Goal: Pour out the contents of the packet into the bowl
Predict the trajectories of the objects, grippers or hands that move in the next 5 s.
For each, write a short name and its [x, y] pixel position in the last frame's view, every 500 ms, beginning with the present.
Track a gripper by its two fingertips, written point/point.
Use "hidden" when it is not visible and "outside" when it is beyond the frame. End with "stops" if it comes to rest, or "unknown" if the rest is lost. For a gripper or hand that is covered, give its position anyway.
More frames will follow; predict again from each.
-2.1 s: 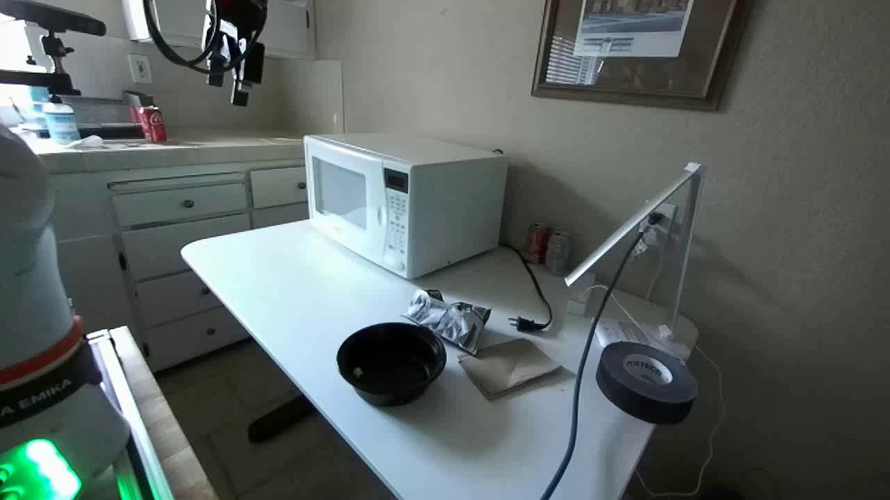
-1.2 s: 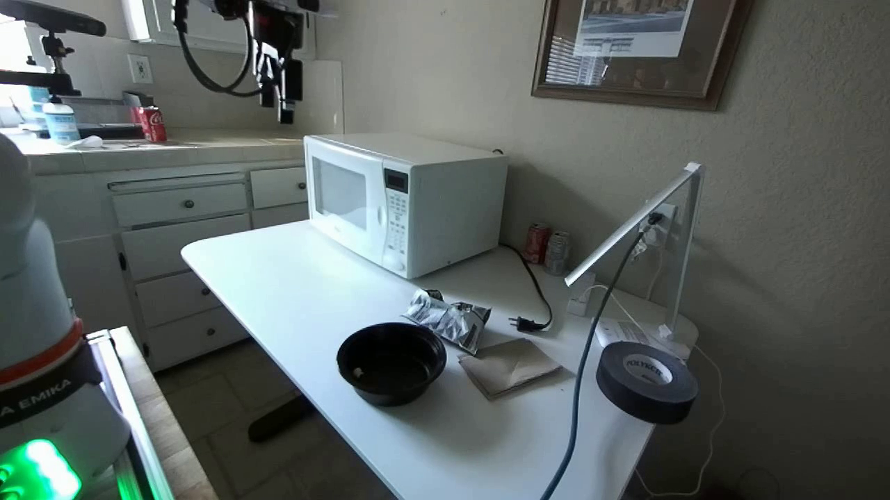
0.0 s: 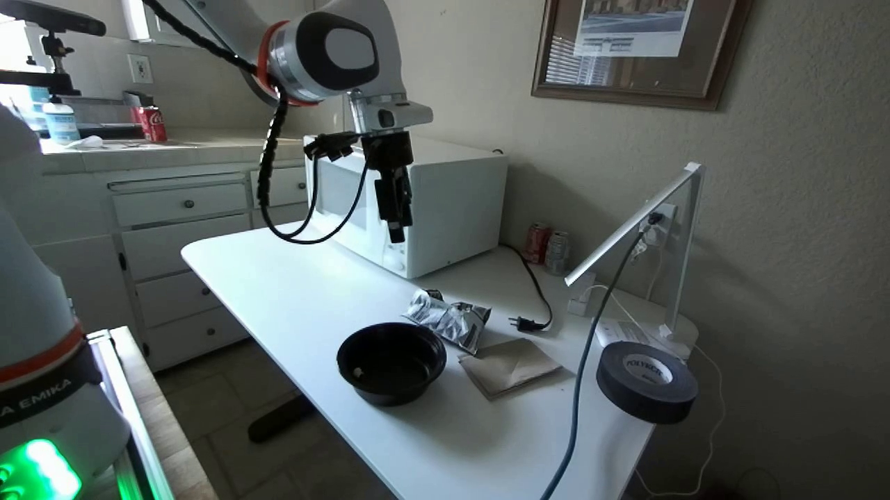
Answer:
silver foil snack packet: [449, 319] [449, 319] [449, 319] [449, 319] [449, 319] [449, 319] [455, 314] [463, 306] [472, 298] [476, 289] [469, 286]
gripper: [401, 241]/[408, 227] [394, 265]/[404, 250] [401, 270]/[412, 254] [406, 294]/[416, 278] [425, 302]/[431, 284] [434, 307]/[441, 289] [441, 309]/[445, 300] [447, 308]/[447, 307] [464, 293]/[464, 292] [475, 278]/[475, 277] [461, 276]/[461, 276]

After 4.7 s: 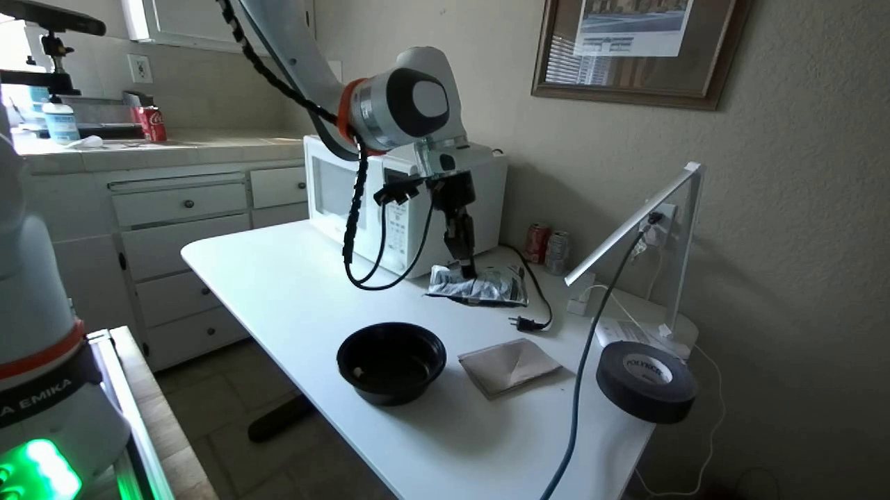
silver foil snack packet: [478, 285] [461, 287] [448, 294] [444, 304] [446, 303] [438, 307] [434, 311] [435, 305] [434, 303] [440, 295] [434, 300]
white popcorn pieces: hidden hidden hidden hidden hidden hidden hidden [380, 385] [380, 385] [393, 352] [386, 367]
gripper: [471, 276]/[472, 276] [451, 276]/[452, 276] [439, 285]/[439, 285] [433, 296]/[433, 296] [436, 296]/[436, 296] [430, 301]/[430, 301] [423, 304]/[423, 304] [426, 298]/[426, 298] [424, 297]/[425, 297] [429, 288]/[429, 288] [428, 290]/[428, 290]

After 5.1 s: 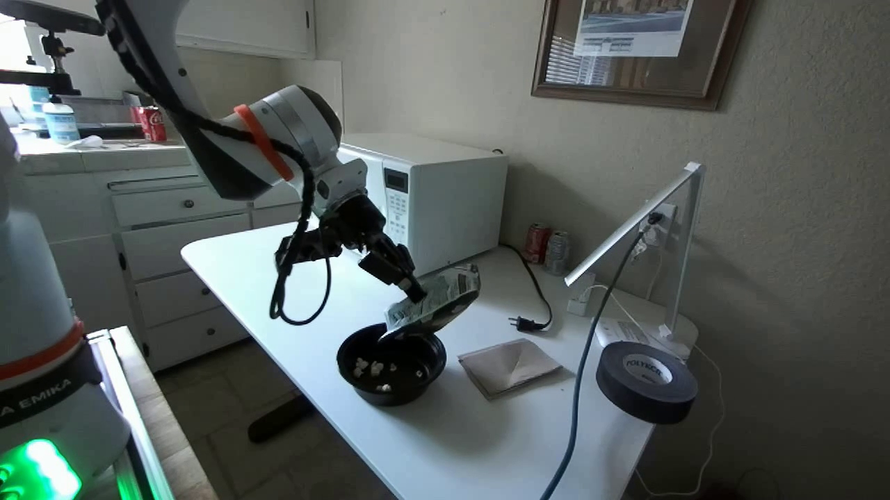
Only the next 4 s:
silver foil snack packet: [432, 301] [421, 306] [421, 297] [433, 293] [444, 290] [448, 299] [451, 307] stops
gripper: [423, 296]/[423, 296] [413, 300]/[413, 300] [413, 288]/[414, 288] [422, 279]/[422, 279] [439, 281]/[439, 281] [444, 288]/[444, 288] [447, 288]/[447, 288] [449, 290]/[456, 280] [444, 264]/[457, 248]

